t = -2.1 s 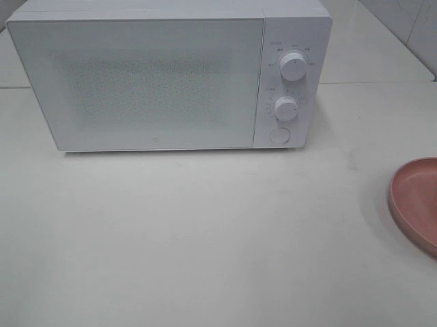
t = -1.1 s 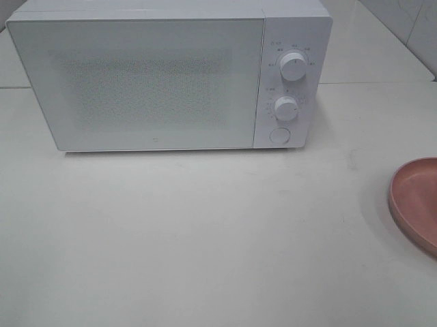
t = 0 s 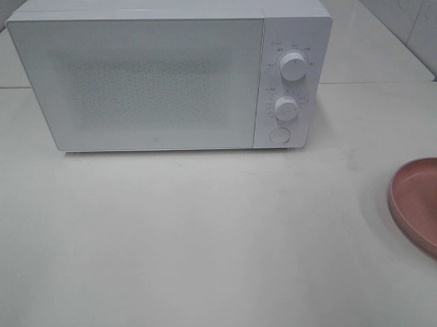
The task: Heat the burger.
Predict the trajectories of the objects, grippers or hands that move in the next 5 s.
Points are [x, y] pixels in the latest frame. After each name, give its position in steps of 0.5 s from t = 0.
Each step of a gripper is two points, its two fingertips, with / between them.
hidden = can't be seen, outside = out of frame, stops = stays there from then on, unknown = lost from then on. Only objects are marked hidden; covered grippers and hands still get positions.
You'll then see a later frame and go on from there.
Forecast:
black robot gripper: outside outside [392, 69]/[396, 63] [345, 119]/[352, 114] [320, 128]/[326, 125] [308, 149]/[314, 146] [315, 140]/[320, 137] [328, 148]/[330, 143] [322, 163]/[324, 158] [308, 153]/[310, 147] [292, 144]/[293, 139]

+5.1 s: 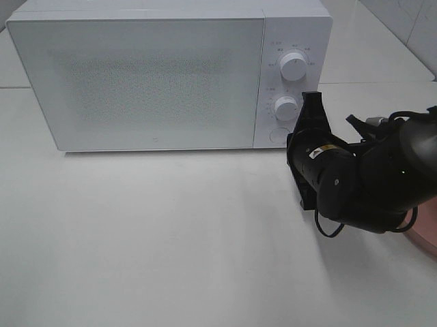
white microwave door: [143, 84] [143, 84] [143, 84] [139, 89] [120, 114] [100, 138] [95, 142] stops
black robot gripper: [289, 142]/[290, 137] [285, 141]/[286, 135] [281, 139]/[282, 134] [277, 138]/[278, 133] [276, 138]/[277, 133] [275, 138]/[277, 133] [280, 136]/[281, 131] [284, 137]/[285, 131] [308, 164]/[339, 155] [332, 191]/[393, 179] [373, 203]/[427, 187]

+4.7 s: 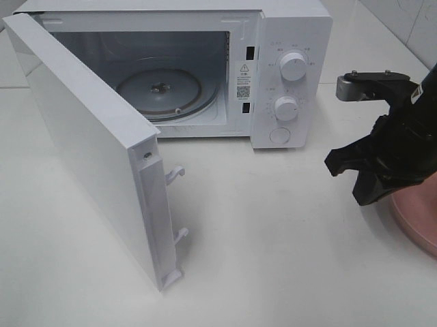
pink plate: [434, 207] [434, 207] [434, 207] [434, 207] [434, 207] [434, 207] [436, 211] [436, 210] [436, 210] hidden [436, 188]
black robot gripper: [361, 203]/[421, 186] [380, 203]/[431, 188] [386, 209]/[436, 195] [373, 224]/[433, 209] [370, 232]/[426, 219] [375, 236]/[418, 225] [396, 231]/[406, 225] [406, 235]/[414, 228] [418, 237]/[426, 229] [434, 237]/[436, 230] [436, 228]/[436, 220]

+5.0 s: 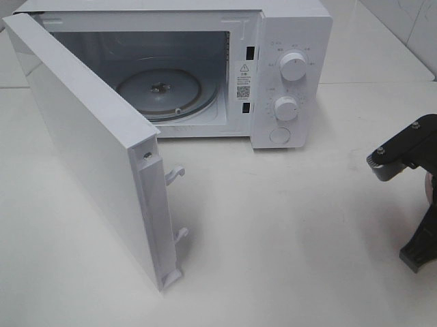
pink plate: [436, 188] [436, 193] [435, 192] [411, 194] [386, 195] [359, 193] [336, 188] [301, 174] [284, 171] [275, 171] [258, 156]
burger: hidden hidden hidden hidden [385, 158] [349, 151] [318, 142] [280, 130] [262, 131] [251, 135] [236, 121]
black robot gripper: [436, 228]/[436, 220] [436, 218]/[436, 209] [436, 196]/[436, 187] [434, 187]/[434, 177] [426, 178]/[428, 168] [404, 173]/[406, 162] [373, 166]/[374, 156] [339, 149]/[340, 138] [330, 142]/[331, 131] [328, 140]/[329, 130] [309, 124]/[310, 114]

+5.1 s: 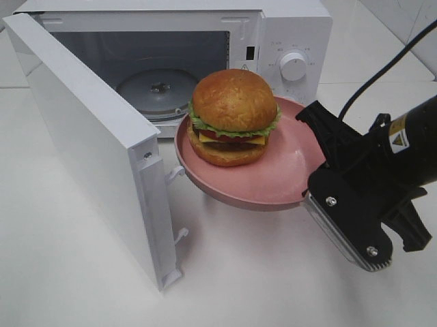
pink plate: [254, 152] [225, 140] [208, 127] [199, 127] [182, 123] [167, 116] [161, 108] [158, 101] [157, 94] [157, 91] [157, 89]
burger: [232, 117] [203, 107] [190, 95] [179, 99] [163, 96] [149, 91] [142, 84] [141, 76] [141, 71] [143, 68] [144, 65]
black robot gripper: [304, 121]/[305, 110] [267, 106]/[268, 95] [247, 91]/[248, 82] [227, 93]/[228, 83] [206, 89]/[208, 80] [189, 82]/[190, 74] [179, 75]/[181, 67] [174, 70]/[175, 63] [170, 66]/[172, 59] [171, 63]/[172, 56] [169, 65]/[171, 47]

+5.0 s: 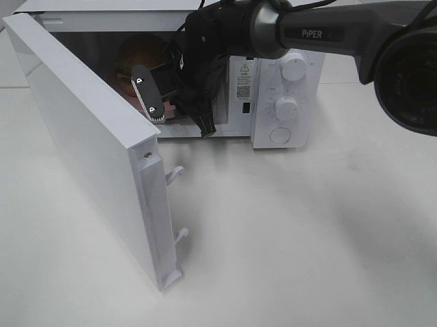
black robot gripper: [169, 65]/[171, 47] [174, 80]/[175, 47] [195, 91]/[199, 44] [226, 125]/[231, 30] [254, 138]/[278, 28] [319, 178]/[335, 74] [385, 217]/[392, 120] [436, 249]/[436, 157] outside outside outside

